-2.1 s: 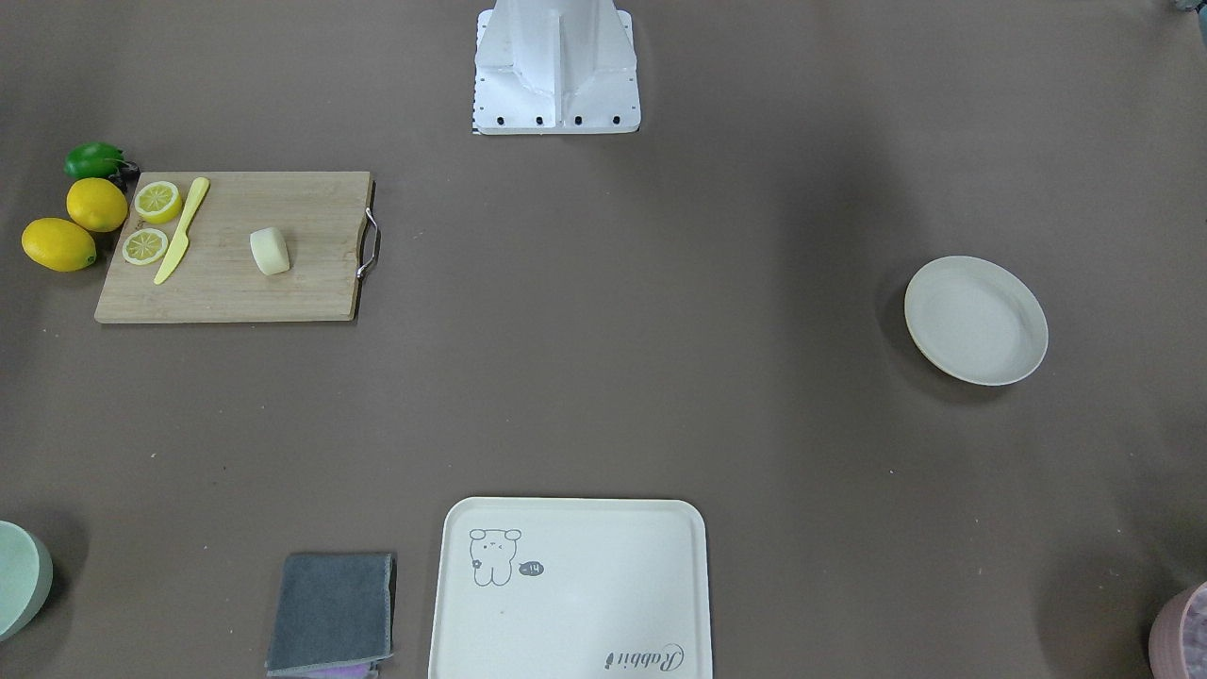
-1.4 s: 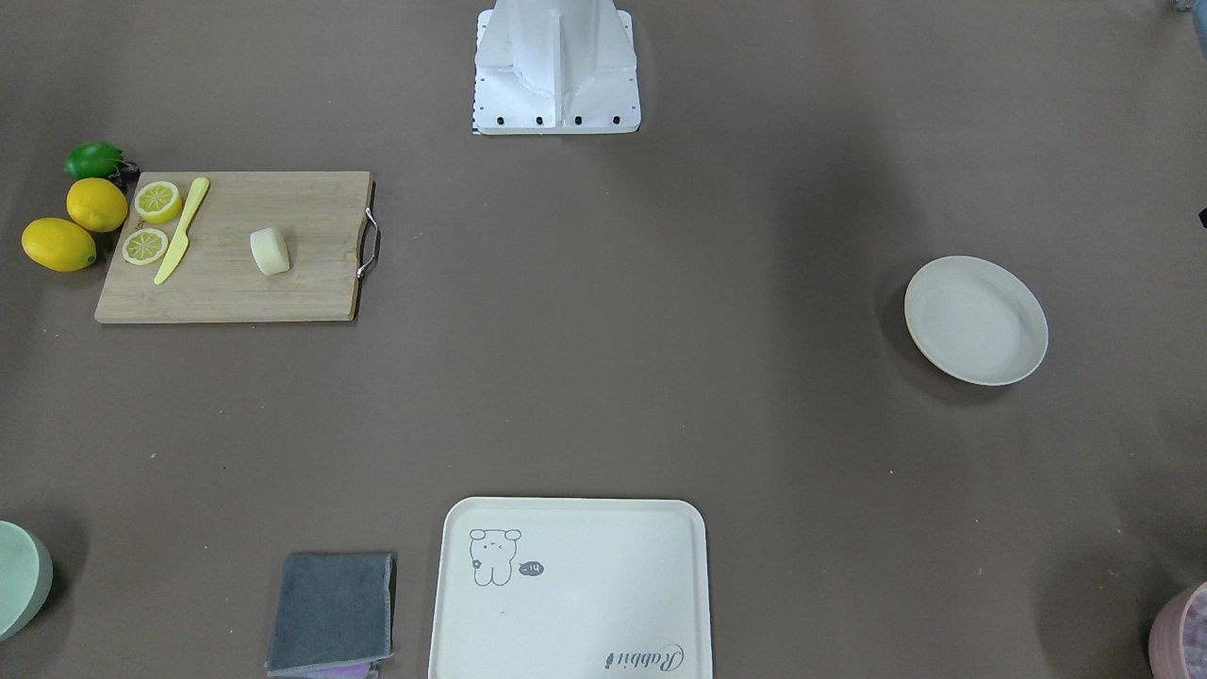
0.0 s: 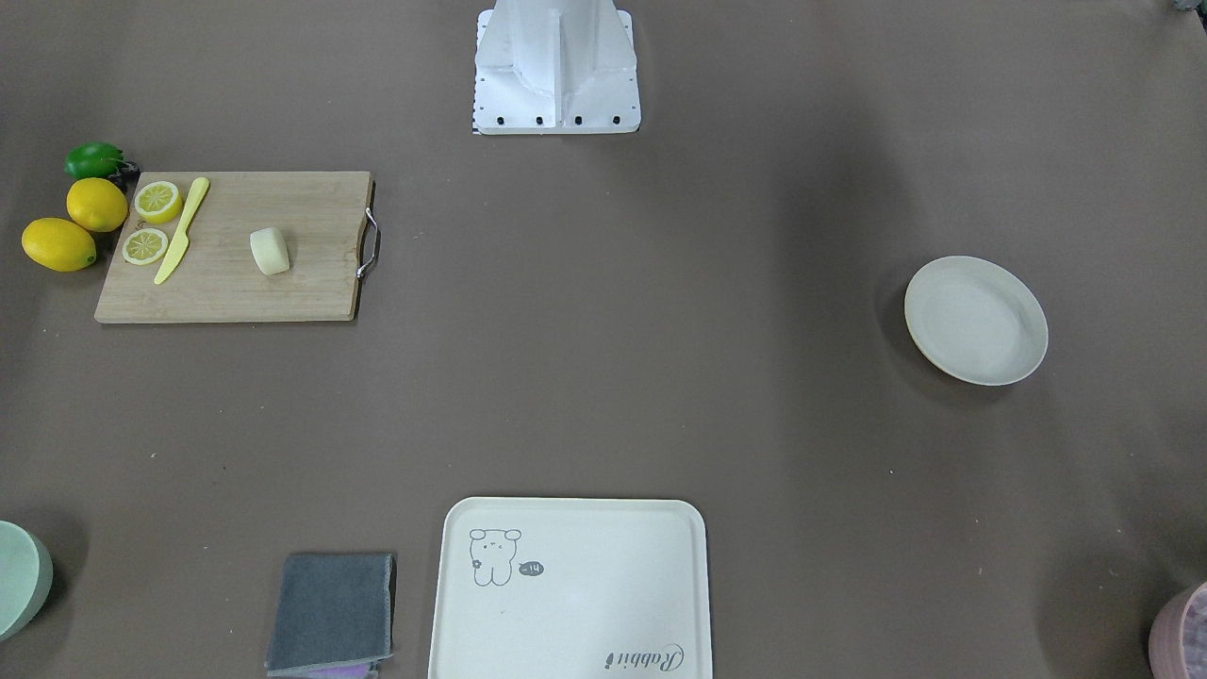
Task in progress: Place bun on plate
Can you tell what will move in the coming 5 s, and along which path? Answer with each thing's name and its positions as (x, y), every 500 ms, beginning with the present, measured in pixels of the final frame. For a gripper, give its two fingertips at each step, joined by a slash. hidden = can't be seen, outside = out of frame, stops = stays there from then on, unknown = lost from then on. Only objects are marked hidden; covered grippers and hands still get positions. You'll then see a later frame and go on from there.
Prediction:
round white plate: (975, 321) (975, 321) (975, 321) (975, 321) (975, 321) (975, 321) (975, 321) (975, 321) (947, 321) (913, 322) (874, 322)
robot's left gripper: outside outside outside outside outside outside/(1150, 247) (1130, 316)/(1072, 310) (1072, 335)/(1022, 328) (1043, 334)/(1006, 328) (1015, 331)/(1013, 331) (948, 317)/(946, 317)

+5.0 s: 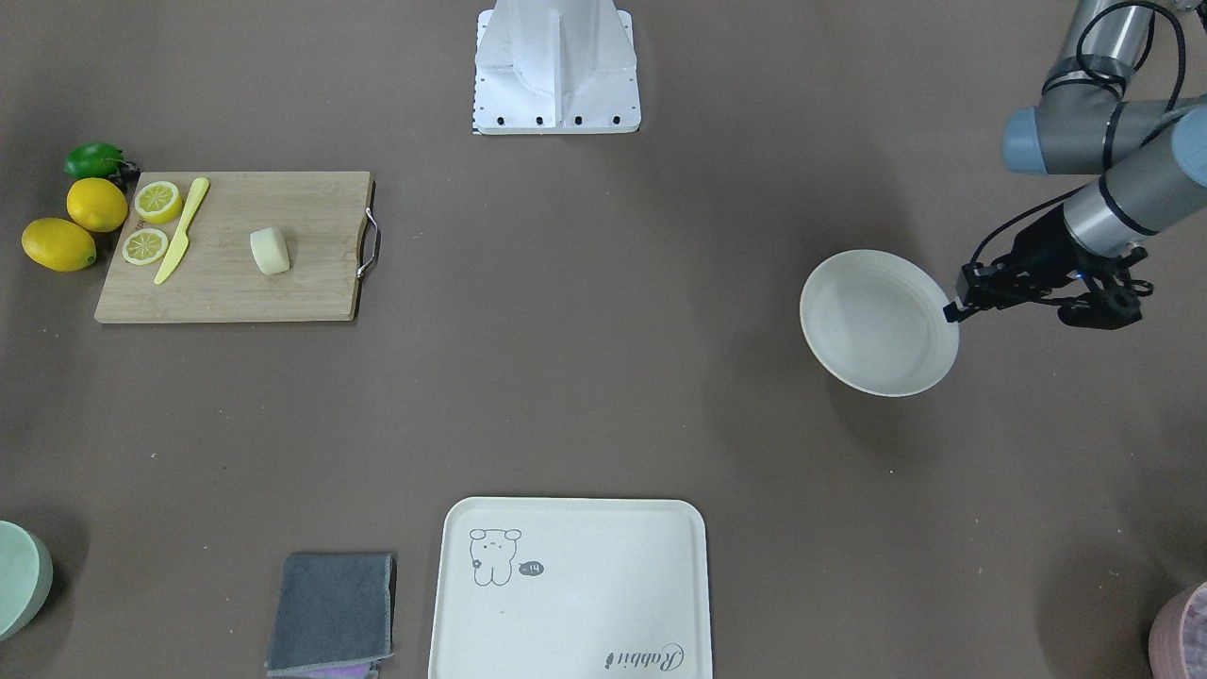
round white plate: (879, 323) (719, 310) (619, 304) (568, 302) stops
small pale bun: (270, 251) (270, 251) (270, 251) (270, 251) (270, 251) (270, 251) (270, 251) (318, 257) (393, 266) (482, 284) (558, 306)
robot's left gripper: (952, 318)/(951, 318) (791, 294)/(790, 294) (671, 280)/(669, 280) (637, 286)/(635, 286) (632, 286)/(630, 286) (632, 285)/(629, 285) (631, 286)/(629, 286) (653, 280)/(615, 282) (732, 272)/(676, 273) (826, 261)/(770, 259) (851, 262)/(793, 260)
robot's right gripper: outside (25, 236)/outside (181, 240)/(105, 257) (287, 230)/(215, 246) (304, 234)/(237, 249) (300, 242)/(240, 254) (288, 243)/(249, 252) (286, 245)/(273, 248) (356, 254)/(351, 255) (493, 278)/(484, 280) (566, 304)/(557, 306)

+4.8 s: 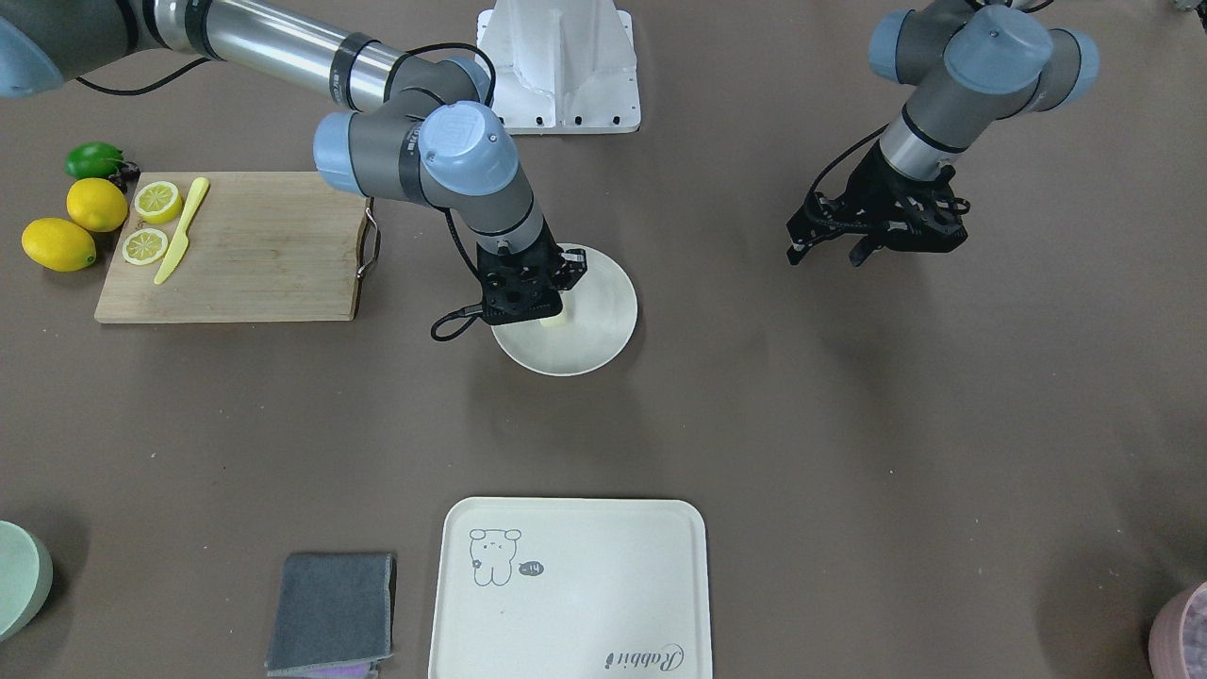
robot's left gripper: (849, 262)/(792, 260) (851, 262)/(794, 260) (851, 261)/(793, 259) (920, 266)/(861, 260) (1101, 267)/(1037, 255) outside/(1145, 230) outside/(1198, 205) outside stops
robot's right gripper: (554, 302)/(545, 303) (576, 304)/(562, 306) (600, 292)/(540, 300) (515, 285)/(447, 294) (246, 297)/(169, 311) outside outside outside stops

